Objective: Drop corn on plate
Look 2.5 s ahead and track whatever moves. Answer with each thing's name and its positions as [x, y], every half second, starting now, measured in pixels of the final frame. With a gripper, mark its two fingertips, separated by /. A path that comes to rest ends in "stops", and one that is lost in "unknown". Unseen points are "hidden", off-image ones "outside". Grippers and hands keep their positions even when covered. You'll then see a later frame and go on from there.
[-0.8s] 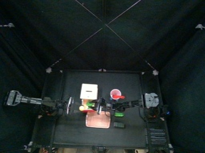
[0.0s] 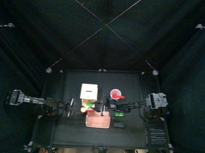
yellow toy corn: [84, 110] [89, 116] [94, 119] [98, 116] [101, 114] [101, 114]
robot's left gripper: [84, 108]/[82, 114] [91, 113]/[88, 119] [97, 118]/[93, 123] [99, 117]/[95, 123] stops
robot's right gripper: [92, 110]/[93, 103] [98, 106]/[100, 101] stops

